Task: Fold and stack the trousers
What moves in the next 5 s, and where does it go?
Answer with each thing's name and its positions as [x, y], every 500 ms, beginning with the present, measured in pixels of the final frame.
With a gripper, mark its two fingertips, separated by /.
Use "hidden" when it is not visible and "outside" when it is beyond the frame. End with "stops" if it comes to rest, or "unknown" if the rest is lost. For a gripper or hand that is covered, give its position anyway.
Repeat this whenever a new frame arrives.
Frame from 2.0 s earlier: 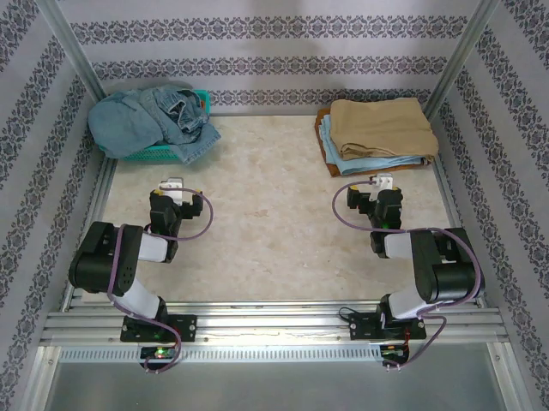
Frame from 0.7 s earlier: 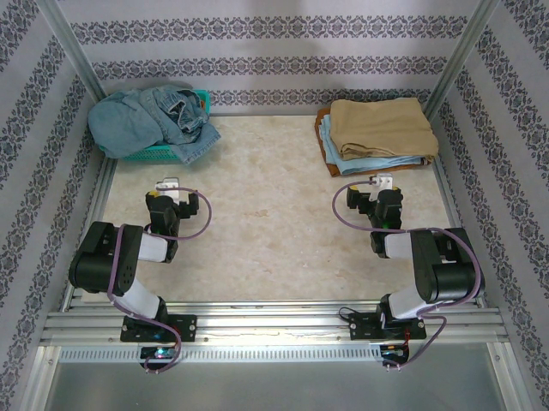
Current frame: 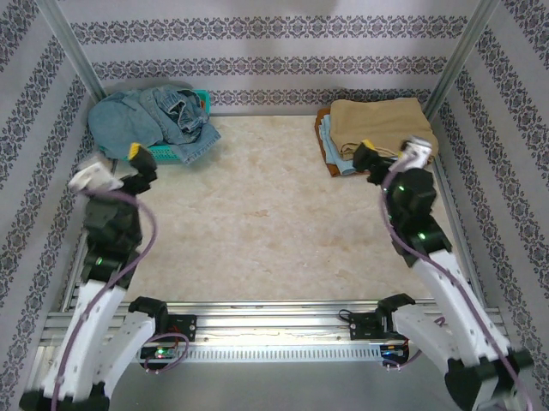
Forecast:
blue denim trousers: [153, 122] [153, 122] [153, 122] [153, 122] [153, 122] [156, 124] [170, 135] [197, 174] [170, 202] [166, 225] [166, 226]
robot's left gripper: [101, 164]/[135, 147] [122, 189]/[153, 175] [137, 133]/[168, 122] [168, 130]/[194, 123] [182, 121]/[182, 121] [175, 99]/[175, 99] [220, 70]/[220, 70] [227, 139]/[227, 139] [88, 232]/[102, 221] [136, 189]/[175, 177] [176, 174]/[204, 167]
robot's right gripper: [365, 143]/[397, 151] [323, 186]/[343, 193] [316, 189]/[336, 195] [309, 191]/[332, 197] [307, 193]/[331, 199] [307, 194]/[330, 199] [306, 194]/[328, 199] [307, 193]/[330, 198] [297, 198]/[320, 202] [280, 199]/[303, 200] [287, 197]/[312, 200]

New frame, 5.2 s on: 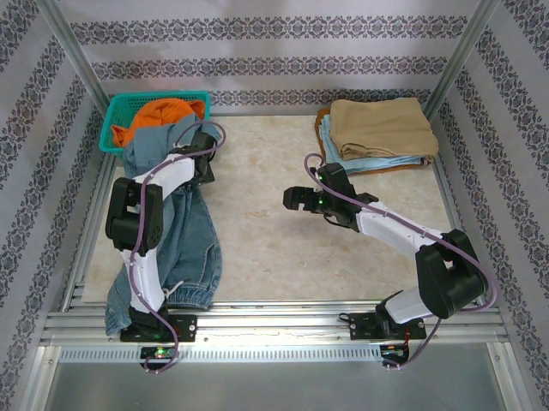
blue denim trousers: [166, 226] [170, 230] [187, 231] [226, 239] [254, 254] [257, 256] [257, 256] [259, 256] [259, 252] [251, 242] [243, 235]
robot's left gripper: [175, 184]/[200, 177] [187, 194]/[188, 194] [212, 174]/[212, 174] [279, 206]/[279, 207] [304, 243]/[319, 264] [183, 242]/[213, 240] [171, 276]/[198, 268] [187, 273]/[187, 273] [180, 235]/[180, 235] [151, 214]/[151, 214] [146, 230]/[159, 212]
robot's right gripper: [287, 198]/[312, 200] [290, 197]/[315, 201] [291, 198]/[316, 201] [323, 192]/[348, 202] [352, 190]/[376, 206] [287, 194]/[314, 195] [297, 226]/[322, 227] [306, 228]/[306, 228] [335, 198]/[335, 198] [282, 109]/[283, 109] [265, 142]/[287, 141]

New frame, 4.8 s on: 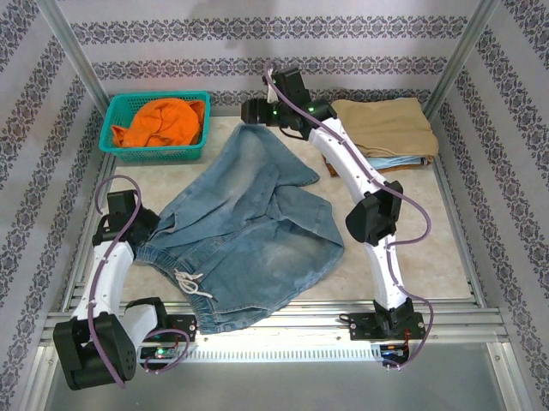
blue denim trousers: [244, 235] [243, 235] [243, 233] [251, 225] [257, 224] [257, 224] [255, 224] [253, 222] [257, 222] [261, 224] [261, 225]
robot's left gripper: [148, 223]/[150, 221] [177, 225]/[193, 211] [199, 260]/[215, 247] [193, 244]/[202, 235] [177, 229]/[187, 219] [205, 228]/[220, 220] [204, 261]/[214, 254] [170, 249]/[177, 241] [168, 245]/[175, 238] [171, 238]/[181, 226] [191, 255]/[203, 244]
robot's right gripper: [247, 112]/[267, 113] [275, 186]/[295, 180] [281, 211]/[283, 211] [364, 193]/[364, 193] [389, 217]/[405, 232] [310, 215]/[329, 215] [321, 217]/[322, 217] [391, 198]/[392, 198] [433, 218]/[434, 218] [425, 191]/[442, 210] [340, 215]/[358, 222]

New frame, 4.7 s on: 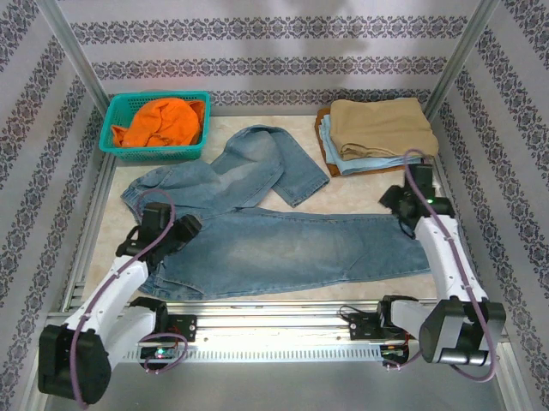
blue denim trousers: [262, 224] [260, 226] [257, 227] [254, 226] [258, 222] [268, 218] [272, 220] [272, 223] [270, 225] [263, 230] [256, 235]
robot's left gripper: [184, 236]/[196, 225] [175, 259]/[190, 244] [147, 265]/[157, 245] [138, 251]/[145, 231] [157, 226]/[169, 208] [165, 224]/[180, 208] [188, 219]/[205, 207] [203, 220]/[224, 210] [187, 253]/[209, 237] [157, 260]/[165, 242] [162, 240]/[173, 224]
robot's right gripper: [390, 199]/[408, 213] [337, 214]/[356, 221] [322, 198]/[340, 206] [300, 191]/[317, 196] [318, 170]/[319, 171] [361, 130]/[361, 130] [409, 136]/[410, 136] [399, 149]/[409, 154] [343, 168]/[362, 173] [324, 206]/[343, 211] [358, 180]/[358, 180]

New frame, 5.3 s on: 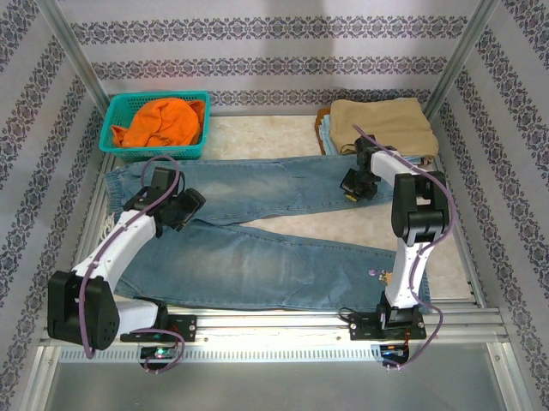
robot's left gripper: [186, 217]/[199, 203] [189, 213]/[203, 198] [192, 212]/[208, 197] [188, 194]/[202, 179] [161, 201]/[171, 183] [169, 184]/[186, 166] [213, 241]/[232, 229] [222, 228]/[240, 217] [200, 204]/[225, 192] [130, 258]/[140, 237] [135, 304]/[141, 280]
robot's right gripper: [351, 197]/[351, 197] [356, 215]/[357, 215] [366, 218]/[366, 219] [334, 216]/[334, 216] [328, 194]/[329, 194] [338, 217]/[338, 217] [342, 258]/[343, 258] [350, 229]/[351, 229] [347, 204]/[348, 205] [329, 210]/[331, 211] [324, 216]/[326, 217]

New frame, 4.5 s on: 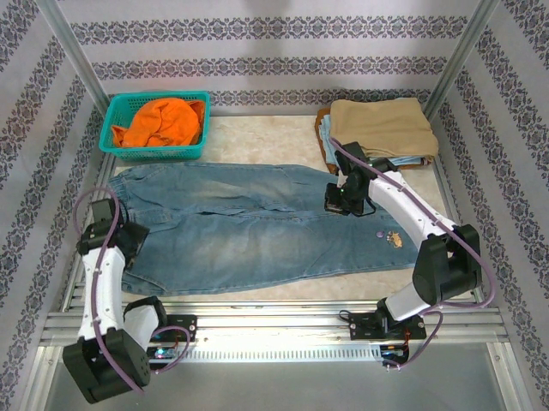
blue denim trousers: [260, 226] [260, 226] [260, 226] [264, 224] [268, 220] [268, 215] [269, 211] [266, 212] [260, 217] [254, 222] [250, 218]
robot's left gripper: [130, 256]/[140, 235] [135, 304]/[141, 280] [136, 287]/[138, 280] [139, 268]/[139, 268] [139, 250]/[139, 250] [140, 241]/[140, 241] [133, 220]/[133, 220] [123, 207]/[123, 207] [109, 224]/[109, 224] [110, 213]/[110, 213] [111, 191]/[111, 191]
robot's right gripper: [330, 210]/[331, 211] [324, 216]/[326, 217] [325, 215]/[328, 216] [328, 218]/[334, 220] [348, 246]/[357, 257] [346, 264]/[354, 276] [350, 264]/[350, 264] [361, 253]/[361, 254] [369, 267]/[369, 268] [358, 227]/[358, 228] [335, 184]/[335, 184]

